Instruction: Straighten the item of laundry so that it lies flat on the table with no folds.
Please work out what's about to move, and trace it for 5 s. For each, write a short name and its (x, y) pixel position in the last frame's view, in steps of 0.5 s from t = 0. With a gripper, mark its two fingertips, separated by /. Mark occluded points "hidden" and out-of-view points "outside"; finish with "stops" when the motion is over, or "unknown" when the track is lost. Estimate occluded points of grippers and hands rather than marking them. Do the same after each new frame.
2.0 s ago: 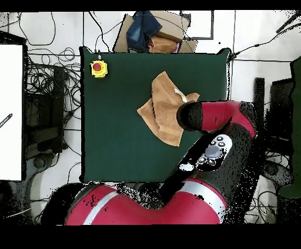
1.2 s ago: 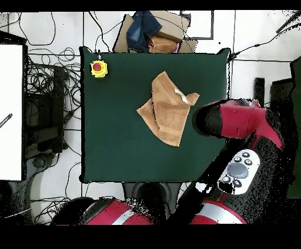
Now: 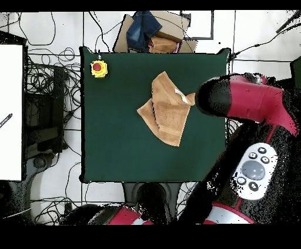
gripper: (259, 78)/(259, 78) (253, 72)/(253, 72) (248, 67)/(248, 67) (238, 68)/(238, 68) (222, 69)/(222, 69) (187, 62)/(187, 62) (172, 61)/(172, 61) (183, 64)/(183, 64) (191, 68)/(191, 68) (194, 69)/(194, 69) (194, 69)/(194, 69)

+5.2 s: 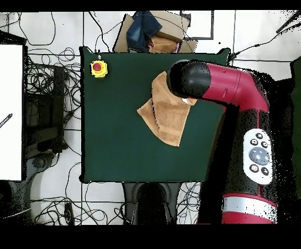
gripper: (194, 69)/(194, 69) (188, 69)/(200, 69) (188, 69)/(200, 69) (179, 67)/(190, 67) (165, 65)/(175, 64) (165, 66)/(175, 65) (166, 72)/(175, 71) (159, 75)/(168, 74) (157, 73)/(166, 72) (168, 74)/(177, 74) (161, 80)/(169, 81)

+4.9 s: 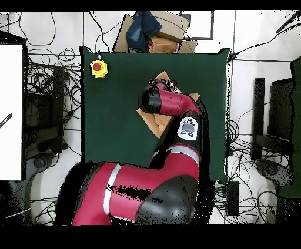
gripper: (163, 79)/(172, 79) (156, 83)/(164, 83) (153, 83)/(161, 83) (152, 82)/(160, 83) (150, 81)/(158, 82) (154, 80)/(162, 80) (162, 82)/(169, 82) (161, 76)/(169, 76) (160, 70)/(168, 71) (152, 71)/(160, 72) (151, 85)/(159, 86)

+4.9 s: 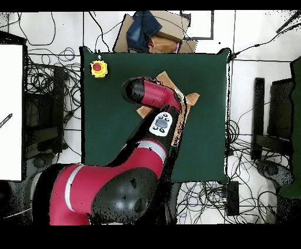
gripper: (151, 81)/(159, 82) (149, 89)/(157, 90) (142, 79)/(149, 77) (140, 82)/(146, 80) (142, 81)/(149, 79) (152, 83)/(159, 82) (156, 84)/(163, 83) (156, 84)/(163, 84) (152, 84)/(160, 83) (155, 86)/(162, 86) (152, 87)/(160, 87)

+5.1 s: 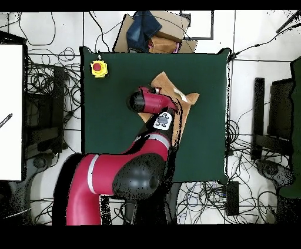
gripper: (151, 87)/(159, 87) (148, 87)/(155, 87) (148, 87)/(155, 87) (147, 87)/(154, 87) (143, 87)/(150, 87) (144, 87)/(151, 87) (142, 87)/(150, 87) (137, 86)/(144, 86) (134, 86)/(142, 86) (136, 88)/(143, 88) (148, 95)/(156, 97)

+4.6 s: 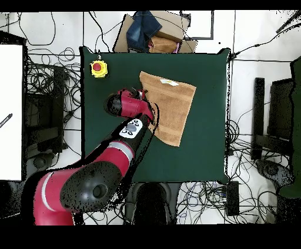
gripper: (138, 89)/(145, 90) (150, 96)/(158, 97) (159, 90)/(169, 93) (156, 89)/(165, 92) (155, 96)/(164, 98) (163, 96)/(173, 98) (162, 85)/(171, 86) (163, 85)/(172, 86) (173, 97)/(183, 98) (172, 108)/(181, 110) (148, 108)/(157, 109)

